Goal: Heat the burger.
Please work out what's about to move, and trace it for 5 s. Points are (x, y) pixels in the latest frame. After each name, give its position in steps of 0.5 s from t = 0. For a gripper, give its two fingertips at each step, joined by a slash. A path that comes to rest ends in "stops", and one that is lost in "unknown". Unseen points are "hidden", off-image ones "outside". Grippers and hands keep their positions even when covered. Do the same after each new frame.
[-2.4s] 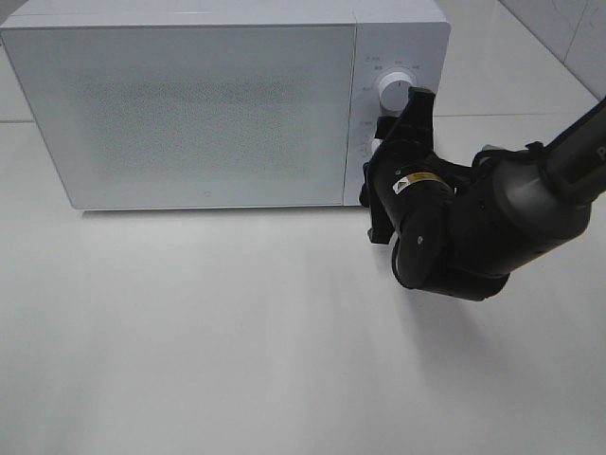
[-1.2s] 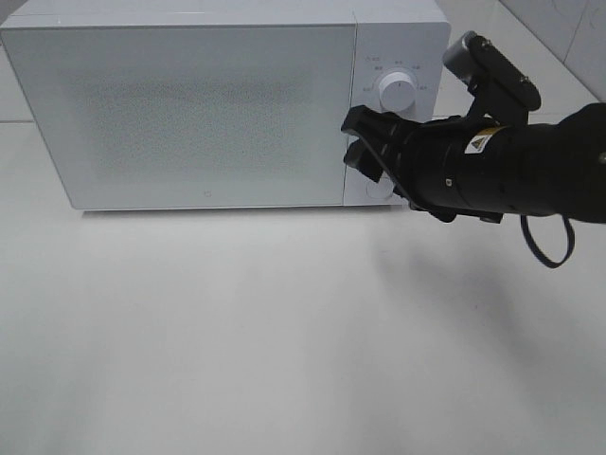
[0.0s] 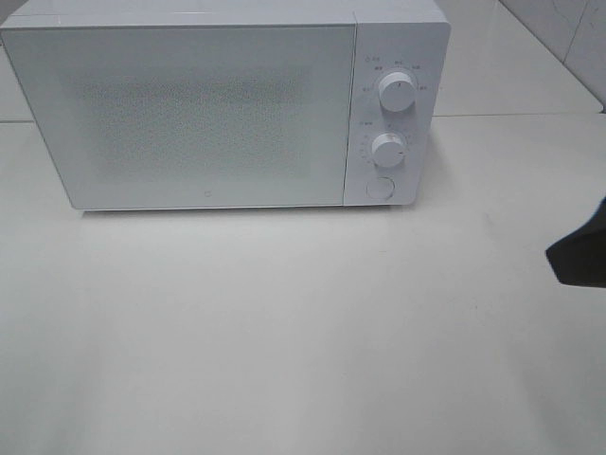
black robot gripper: outside outside outside outside outside outside outside outside (560, 90)/(571, 87) (498, 146)/(508, 143) (455, 164)/(465, 161)

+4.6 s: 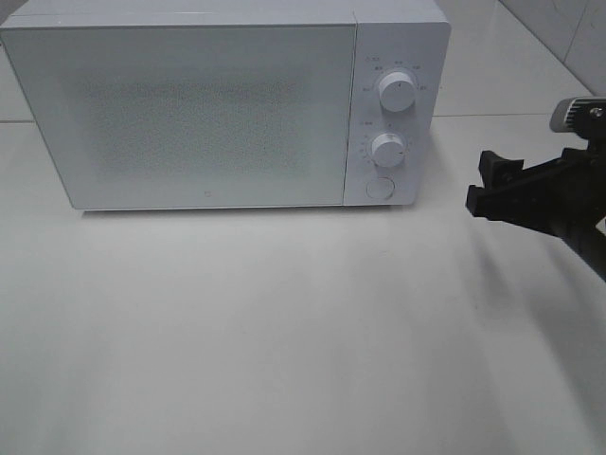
white microwave door: (192, 118) (192, 118) (192, 118) (192, 118) (192, 118) (192, 118) (192, 118) (192, 118) (186, 124) (157, 159) (127, 194)
black robot gripper: (482, 157)/(492, 155) (448, 166)/(459, 163) (441, 180)/(449, 188) (429, 190)/(433, 204) (409, 190)/(412, 202) (394, 187)/(395, 197) (382, 184)/(382, 192) (377, 182)/(377, 191) (374, 182)/(374, 190) stops

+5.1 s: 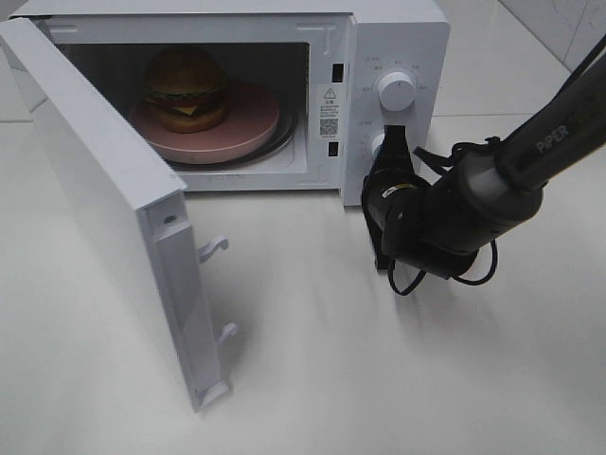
white microwave door: (121, 201) (76, 226) stops
black robot gripper: (369, 181)/(369, 190) (357, 168)/(358, 177) (360, 171)/(365, 180) (367, 223)/(374, 229) (385, 259)/(394, 264) (414, 246)/(428, 250) (402, 226)/(418, 222) (373, 212)/(400, 219) (325, 201)/(348, 211) (292, 194)/(312, 204) (263, 188)/(277, 198)

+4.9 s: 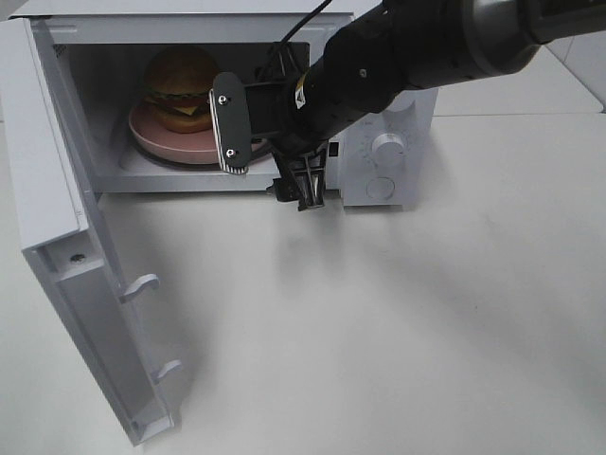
pink plate: (205, 122) (205, 122) (205, 122) (205, 122) (206, 123) (209, 128) (213, 137) (213, 150) (234, 180) (275, 186) (320, 196)
burger: (186, 90) (186, 90) (186, 90) (186, 90) (188, 90) (192, 93) (195, 102) (192, 113) (206, 142) (244, 139) (287, 143)
black robot gripper: (266, 189)/(282, 198) (246, 181)/(258, 194) (231, 170)/(240, 193) (223, 162)/(230, 191) (218, 161)/(223, 180) (219, 165)/(223, 175) (227, 175)/(231, 184) (235, 194)/(239, 203) (261, 227)/(265, 237) (308, 240)/(312, 254) (354, 260)/(361, 277)

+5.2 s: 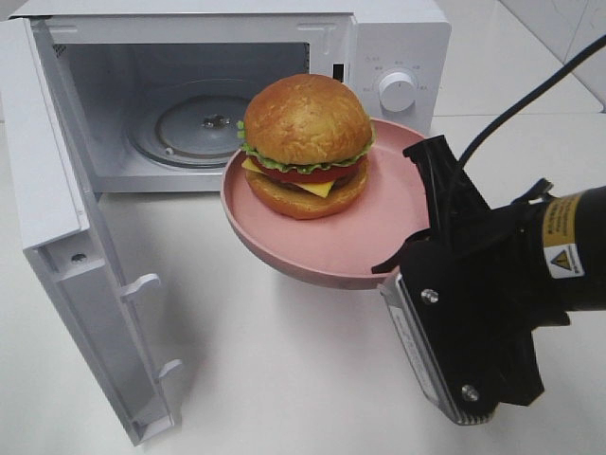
pink plate: (339, 201) (407, 204) (487, 206) (577, 204) (604, 217) (604, 252) (604, 285) (604, 313) (604, 341) (604, 353) (604, 353)
burger: (306, 146) (374, 140) (458, 137) (564, 143) (604, 167) hidden hidden hidden hidden hidden hidden
black robot gripper: (372, 269)/(381, 288) (441, 276)/(451, 300) (516, 274)/(523, 300) (604, 264)/(604, 286) (604, 264)/(604, 286) (592, 281)/(593, 302) (582, 298)/(583, 320) (581, 319)/(575, 340) (581, 340)/(568, 361) (560, 332)/(541, 368) (452, 265)/(488, 329)

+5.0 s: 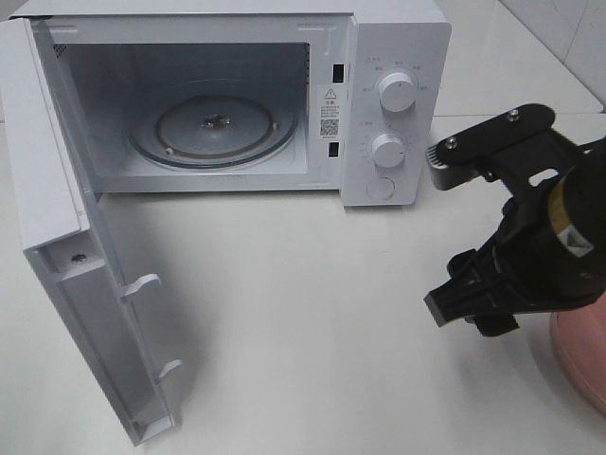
black robot gripper: (452, 265)/(488, 329) (568, 284)/(604, 332) outside outside outside outside outside outside outside outside outside

